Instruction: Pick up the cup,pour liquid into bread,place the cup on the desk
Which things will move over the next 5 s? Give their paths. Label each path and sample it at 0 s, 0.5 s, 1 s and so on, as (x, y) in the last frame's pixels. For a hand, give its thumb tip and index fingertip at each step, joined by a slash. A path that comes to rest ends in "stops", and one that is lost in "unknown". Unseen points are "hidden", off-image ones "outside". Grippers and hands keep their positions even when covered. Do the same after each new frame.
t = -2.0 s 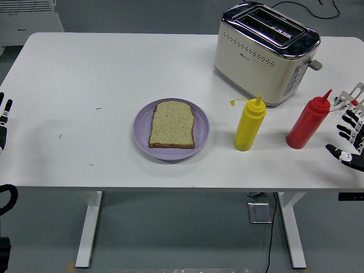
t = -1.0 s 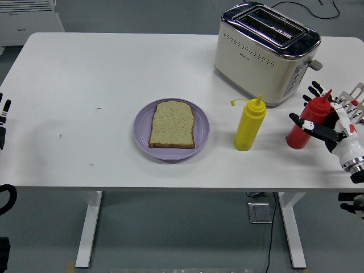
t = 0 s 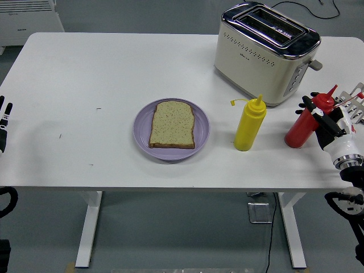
red squeeze bottle: (310, 119) (312, 119) (319, 111) (332, 79) (309, 40) (271, 27) (253, 29) (257, 22) (251, 32) (263, 10) hidden
right robot hand: (304, 98)/(312, 94) (305, 95)/(312, 97) (313, 85)/(320, 88) (324, 54)/(330, 56) (283, 33)/(289, 24) (247, 43)/(246, 24) (235, 58)/(221, 32) (237, 51)/(223, 26) (231, 60)/(218, 34) (248, 30)/(242, 9) (305, 1)/(305, 0)

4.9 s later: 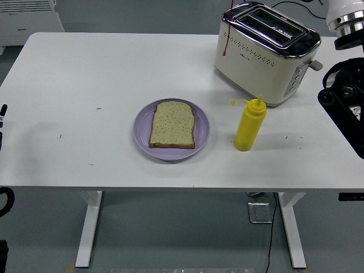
red squeeze bottle: hidden (362, 34) (344, 67) (330, 94) (311, 108) (307, 112) (304, 116) (305, 118) (307, 121) stops
right robot hand: (293, 0)/(290, 0) (354, 3)/(363, 0) (342, 32)/(349, 34) (324, 65)/(331, 67) (298, 85)/(305, 82) (295, 89)/(302, 86) (292, 93)/(300, 91) (294, 96)/(301, 94) (296, 100)/(303, 97) (295, 103)/(301, 97) (292, 110)/(312, 88)

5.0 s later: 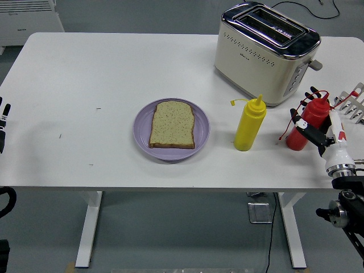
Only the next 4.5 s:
right robot hand: (292, 110)/(312, 88) (298, 115)/(320, 92) (308, 125)/(335, 102) (320, 127)/(342, 101) outside outside outside outside outside outside

